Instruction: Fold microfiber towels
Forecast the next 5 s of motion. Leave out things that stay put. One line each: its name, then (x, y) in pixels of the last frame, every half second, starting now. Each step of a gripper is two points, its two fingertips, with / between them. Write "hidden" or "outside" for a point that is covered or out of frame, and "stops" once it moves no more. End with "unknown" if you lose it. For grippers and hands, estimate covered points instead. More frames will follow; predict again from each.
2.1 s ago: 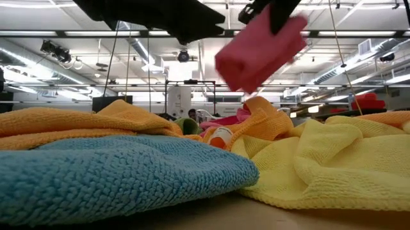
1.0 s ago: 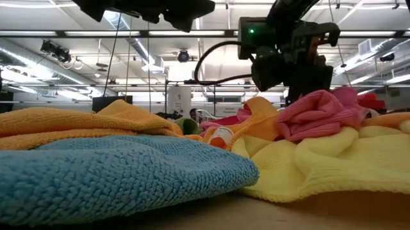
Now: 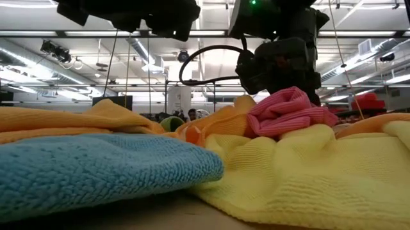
pink microfiber towel: (290, 115) (302, 108) (313, 113) (318, 119) hidden hidden hidden hidden hidden (359, 114) (352, 115)
orange microfiber towel: (222, 127) (225, 125) (231, 125) stops
robot's left gripper: (198, 14)/(170, 0) (234, 43)/(217, 33) (237, 36)/(221, 24) (228, 61)/(210, 51) (227, 63)/(209, 54) (227, 64)/(208, 55) (225, 68)/(206, 58) (221, 76)/(202, 67) (216, 73)/(195, 63) (216, 75)/(195, 64) (233, 50)/(220, 37)
robot's right gripper: (290, 142)/(291, 143) (301, 102)/(301, 102) (311, 122)/(311, 121) (311, 130)/(310, 130) (294, 136)/(293, 136) (274, 140)/(273, 138) (273, 138)/(272, 133) (288, 144)/(286, 140) (310, 140)/(310, 140) (381, 112)/(380, 112) (346, 116)/(345, 116)

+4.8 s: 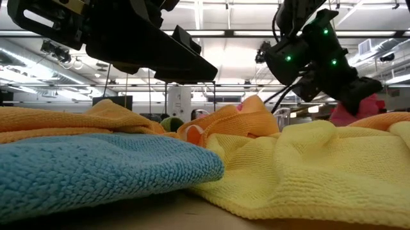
pink microfiber towel: (356, 114) (346, 116) (317, 107) (304, 91) (299, 73) (302, 59) (319, 60) (328, 79) (324, 110) (314, 118) (296, 118)
robot's left gripper: (216, 75)/(195, 64) (252, 23)/(248, 10) (293, 70)/(301, 66) (292, 53)/(306, 39) (284, 60)/(301, 46) (285, 72)/(296, 63) (296, 66)/(301, 59) (302, 81)/(303, 80) (295, 110)/(296, 109) (294, 121)/(296, 120) (278, 122)/(280, 121)
robot's right gripper: (356, 113)/(355, 112) (348, 119)/(347, 119) (323, 94)/(323, 95) (324, 83)/(324, 83) (307, 57)/(307, 57) (318, 44)/(318, 45) (345, 44)/(344, 45) (357, 69)/(356, 70) (345, 111)/(345, 111) (325, 123)/(326, 124) (301, 120)/(303, 120)

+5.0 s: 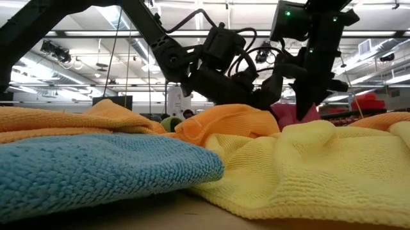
pink microfiber towel: (296, 118) (293, 118) (309, 117) (324, 111) (338, 102) (354, 102) (360, 105) (367, 107) (380, 101) (400, 89) hidden
robot's left gripper: (278, 122)/(280, 121) (278, 119)/(280, 118) (301, 120)/(303, 119) (303, 120)/(305, 119) (318, 90)/(321, 87) (336, 110)/(340, 107) (338, 139)/(346, 136) (311, 132)/(328, 128) (317, 125)/(330, 125) (358, 98)/(366, 98) (357, 83)/(360, 82)
robot's right gripper: (301, 120)/(303, 120) (291, 117)/(292, 117) (308, 120)/(308, 120) (339, 115)/(338, 115) (357, 94)/(357, 94) (362, 100)/(362, 100) (362, 105)/(362, 105) (364, 105)/(364, 104) (397, 82)/(396, 83) outside outside

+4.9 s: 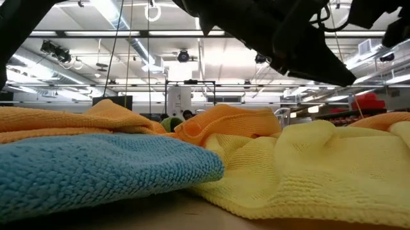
orange microfiber towel: (229, 126) (229, 126) (229, 126) (229, 126) (229, 126) (229, 126) (229, 126) (226, 125) stops
robot's left gripper: (349, 83)/(354, 81) (358, 83)/(354, 84) (253, 35)/(251, 34) (242, 43)/(241, 43) (232, 60)/(231, 60) (230, 64)/(228, 63) (226, 59)/(225, 59) (226, 60)/(224, 60) stops
robot's right gripper: outside outside outside outside (361, 93)/(360, 94) (324, 127)/(324, 126) (290, 142)/(290, 141) (283, 146)/(283, 145) (280, 145)/(281, 144) (271, 150)/(276, 147) (264, 113)/(273, 111)

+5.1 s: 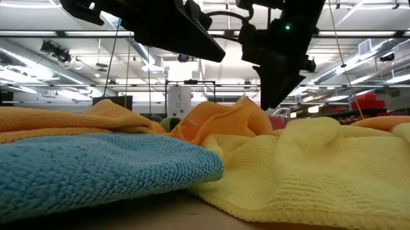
pink microfiber towel: (275, 126) hidden hidden hidden hidden hidden hidden (290, 122) hidden hidden hidden
robot's left gripper: (224, 59)/(222, 58) (219, 64)/(218, 64) (224, 59)/(223, 59) (222, 62)/(220, 62) (221, 64)/(219, 63) (219, 65)/(218, 65) (223, 63)/(222, 63) (262, 28)/(262, 27) (286, 101)/(290, 97) (293, 125)/(306, 114) (299, 118)/(310, 109)
robot's right gripper: (265, 110)/(273, 108) (285, 110)/(290, 110) (283, 141)/(294, 145) (274, 146)/(287, 153) (277, 155)/(283, 157) (280, 141)/(280, 141) (302, 125)/(302, 125) (304, 123)/(304, 123) (315, 130)/(315, 130) (338, 135)/(340, 135) (323, 128)/(326, 129)

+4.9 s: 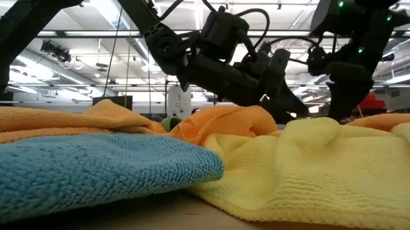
pink microfiber towel: hidden hidden hidden hidden hidden hidden (324, 111) (337, 96) (349, 83) (338, 82) (333, 80)
robot's left gripper: (297, 120)/(308, 111) (313, 133)/(321, 118) (317, 136)/(323, 123) (315, 134)/(321, 121) (313, 137)/(319, 125) (302, 136)/(305, 127) (303, 103)/(308, 90) (305, 80)/(312, 57) (304, 77)/(311, 58) (306, 58)/(311, 40) (309, 49)/(311, 41)
robot's right gripper: (331, 125)/(334, 125) (318, 133)/(326, 136) (315, 148)/(332, 155) (317, 155)/(326, 158) (312, 141)/(313, 141) (310, 128)/(311, 128) (316, 109)/(316, 109) (323, 80)/(323, 81) (329, 65)/(329, 66) (319, 63)/(319, 64) (316, 57)/(316, 59)

